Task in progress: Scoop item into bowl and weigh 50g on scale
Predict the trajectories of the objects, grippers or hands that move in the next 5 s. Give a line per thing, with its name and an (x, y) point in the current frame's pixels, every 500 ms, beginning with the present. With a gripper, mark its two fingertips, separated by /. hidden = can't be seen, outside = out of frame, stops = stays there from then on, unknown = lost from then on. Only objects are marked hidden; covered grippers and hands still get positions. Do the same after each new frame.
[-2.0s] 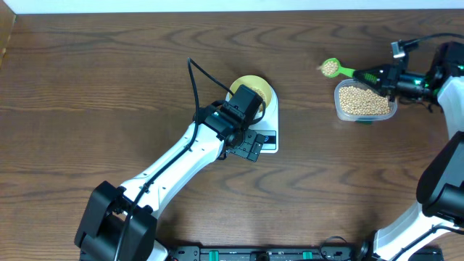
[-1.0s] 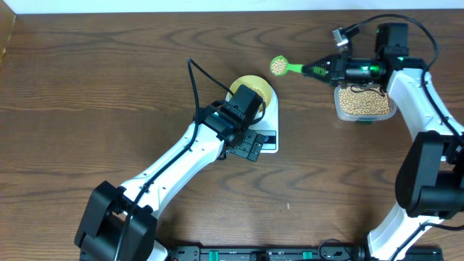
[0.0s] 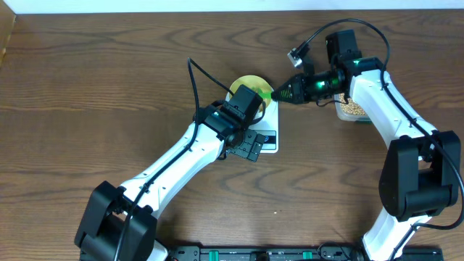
green measuring scoop: (264, 95) (270, 83) (272, 75) (270, 74) (268, 72) (267, 71) (271, 65) (302, 61) (349, 64) (370, 56) (383, 22)
robot's right gripper: (273, 96)/(273, 96) (282, 85)/(282, 85) (281, 80)/(281, 80) (279, 79)/(279, 79) (279, 76)/(279, 76) (277, 77)/(277, 77) (280, 72)/(280, 72) (309, 60)/(309, 60) (364, 70)/(364, 70) (374, 62)/(374, 62) (388, 25)/(388, 25)

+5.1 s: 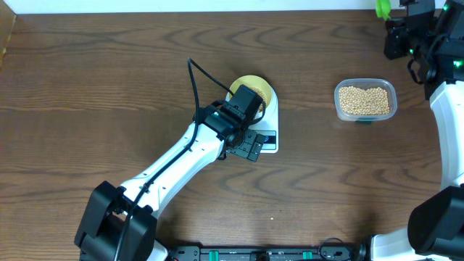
green measuring scoop: (386, 12) (385, 16) (383, 23) (381, 27) (382, 25) (384, 21) (380, 35) (376, 50) (376, 70) (377, 87) (371, 92)
robot's left gripper: (224, 134)/(255, 148) (224, 134)/(255, 148) (224, 134)/(255, 148) (227, 129)/(258, 143) (228, 121)/(260, 131) (191, 79)/(224, 79) (190, 99)/(222, 100) (222, 139)/(252, 154) (222, 140)/(250, 157) stops
robot's right gripper: (390, 22)/(390, 22) (385, 34)/(385, 34) (385, 35)/(385, 35) (385, 36)/(385, 36) (385, 34)/(385, 34) (387, 28)/(388, 28) (388, 27)/(388, 27) (380, 50)/(381, 50) (377, 76)/(377, 76) (382, 85)/(382, 85) (371, 93)/(371, 93)

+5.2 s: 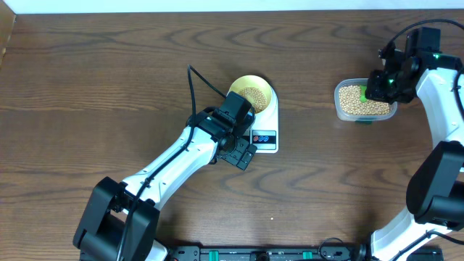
green measuring scoop: (368, 93) (372, 93) (375, 93) (374, 90) (369, 84) (335, 73) (295, 67) (264, 73) (262, 73) (262, 74) (260, 78)
robot's right gripper: (368, 93)/(368, 93) (379, 92)/(379, 92) (388, 94)/(388, 94) (385, 93)/(385, 93) (382, 87)/(382, 87) (354, 73)/(354, 73) (298, 67)/(298, 67) (276, 75)/(276, 75) (274, 75)/(274, 75) (274, 76)/(274, 76) (271, 80)/(271, 80)

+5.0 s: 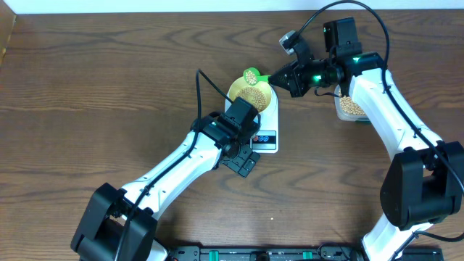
green measuring scoop: (260, 78) (263, 80) (266, 73) (267, 67) (282, 57) (329, 62) (365, 65) (374, 56) (384, 48) (381, 63) (381, 77)
robot's left gripper: (222, 144)/(248, 164) (222, 144)/(248, 164) (222, 143)/(249, 164) (222, 143)/(249, 164) (222, 143)/(249, 163) (223, 142)/(249, 163) (217, 103)/(251, 114) (159, 72)/(194, 70) (147, 78)/(181, 72) (187, 118)/(220, 124) (214, 139)/(241, 159)
robot's right gripper: (271, 80)/(271, 80) (274, 82)/(274, 82) (280, 74)/(280, 74) (279, 73)/(279, 73) (290, 62)/(290, 62) (340, 70)/(340, 70) (376, 72)/(376, 72) (384, 64)/(384, 64) (387, 53)/(387, 53) (384, 72)/(384, 72) (385, 81)/(385, 81)

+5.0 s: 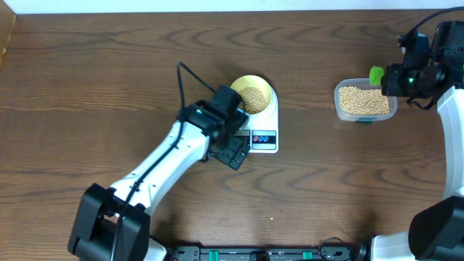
green measuring scoop: (381, 77) (386, 83) (369, 97) (364, 96) (373, 98) (376, 99) (379, 96) (382, 92) (375, 87) (359, 80) (322, 69)
robot's right gripper: (385, 81)/(385, 81) (391, 85)/(391, 85) (371, 97)/(371, 97) (366, 98)/(366, 98) (380, 99)/(380, 99) (385, 101)/(385, 101) (385, 101)/(385, 101) (391, 94)/(391, 94) (386, 92)/(386, 92) (375, 81)/(375, 81) (327, 69)/(327, 69)

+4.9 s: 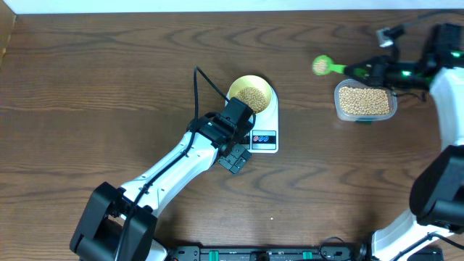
green measuring scoop: (332, 67) (282, 74) (260, 78) (256, 76) (256, 74) (257, 69) (277, 55) (323, 32) (357, 29) (379, 33) (384, 52)
robot's left gripper: (212, 138)/(237, 160) (212, 138)/(237, 160) (212, 138)/(237, 160) (212, 138)/(237, 160) (212, 138)/(237, 160) (212, 138)/(237, 160) (212, 138)/(237, 160) (212, 121)/(238, 142) (161, 72)/(195, 80) (155, 75)/(189, 81) (207, 115)/(236, 130)
robot's right gripper: (340, 70)/(340, 70) (289, 76)/(289, 76) (272, 80)/(272, 80) (272, 76)/(272, 76) (270, 78)/(270, 78) (270, 77)/(270, 77) (290, 51)/(290, 51) (333, 38)/(333, 38) (382, 25)/(382, 25) (384, 34)/(384, 34) (388, 58)/(388, 58)

